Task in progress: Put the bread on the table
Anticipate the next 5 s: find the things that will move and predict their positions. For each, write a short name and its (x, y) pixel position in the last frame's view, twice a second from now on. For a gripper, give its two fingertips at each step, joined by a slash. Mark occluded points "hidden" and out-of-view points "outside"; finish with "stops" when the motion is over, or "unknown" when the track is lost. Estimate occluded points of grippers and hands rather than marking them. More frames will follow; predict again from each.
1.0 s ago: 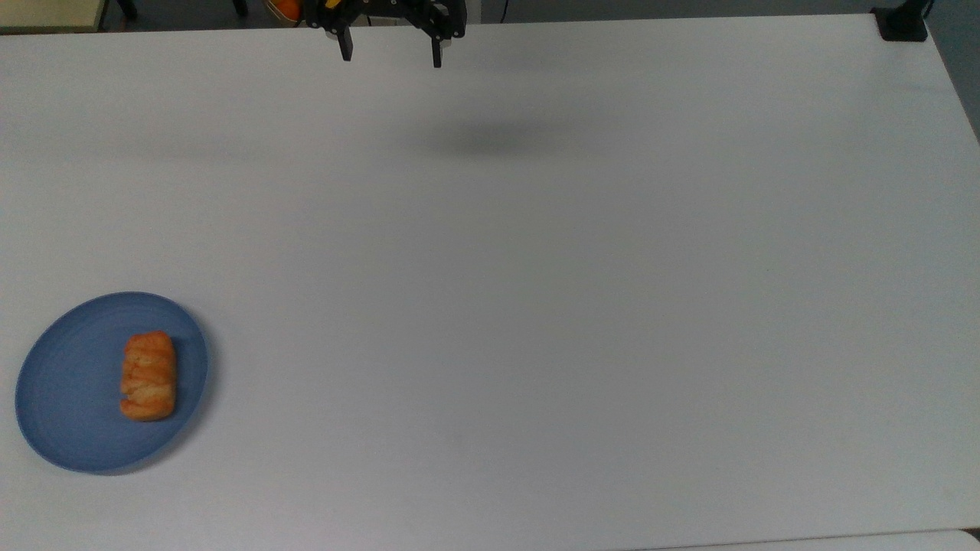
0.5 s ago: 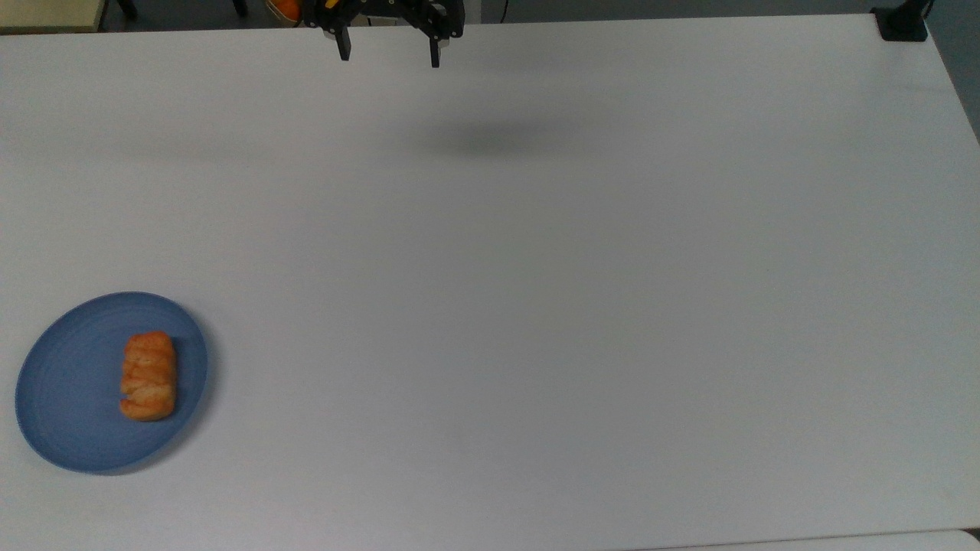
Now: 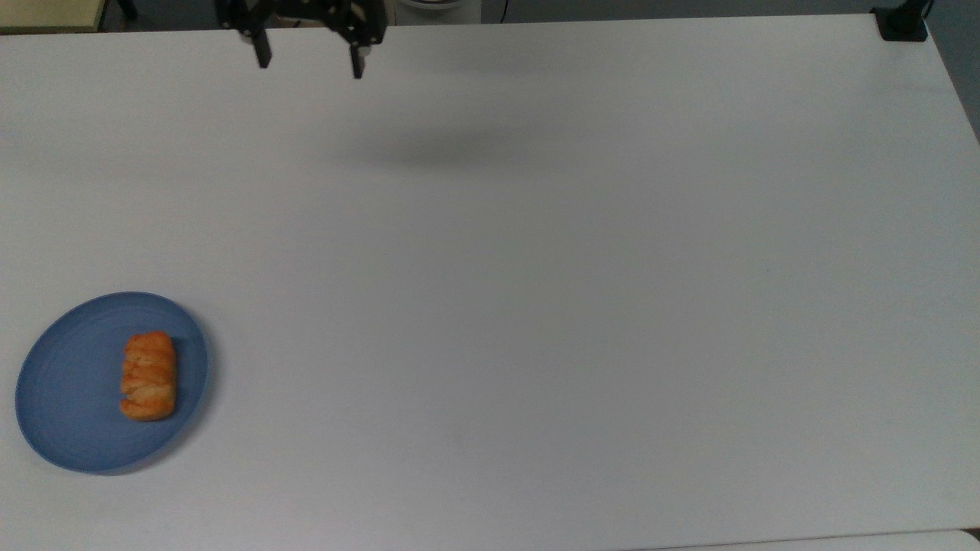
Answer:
golden bread roll: (149, 376) (149, 376) (149, 376) (149, 376) (149, 376) (149, 377) (145, 376) (133, 371) (172, 336) (268, 261) (356, 196)
gripper: (271, 63)/(356, 72) (126, 167)/(212, 183) (78, 262)/(158, 280) (99, 310)/(174, 327) (112, 334)/(176, 349) (125, 345)/(173, 355) (140, 352)/(162, 357) (127, 349)/(144, 353) (152, 315)/(170, 318) (258, 225)/(275, 227) (350, 170)/(366, 171)

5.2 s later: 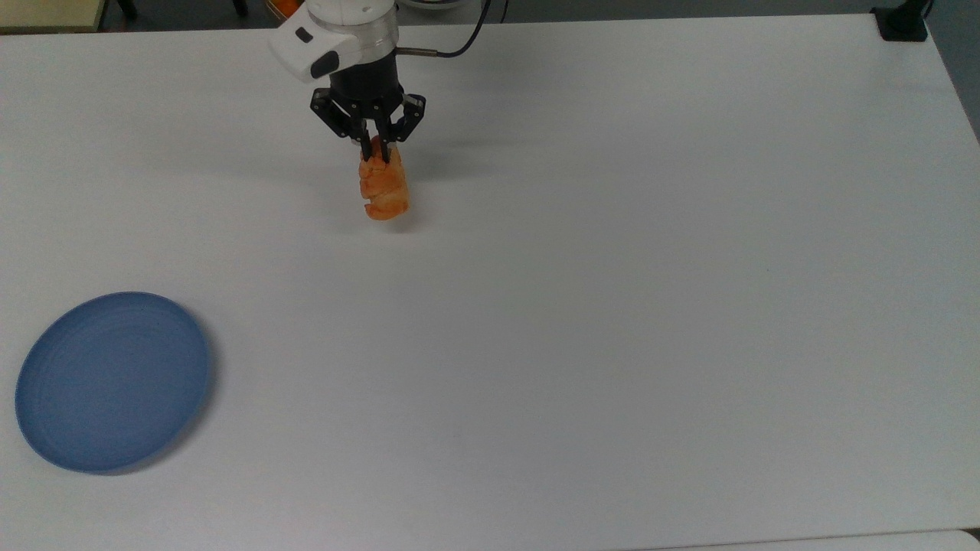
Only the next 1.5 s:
golden bread roll: (383, 179) (377, 153) stops
gripper: (369, 157)/(385, 158) (362, 131)/(378, 132) (355, 120)/(404, 122) (365, 114)/(435, 116)

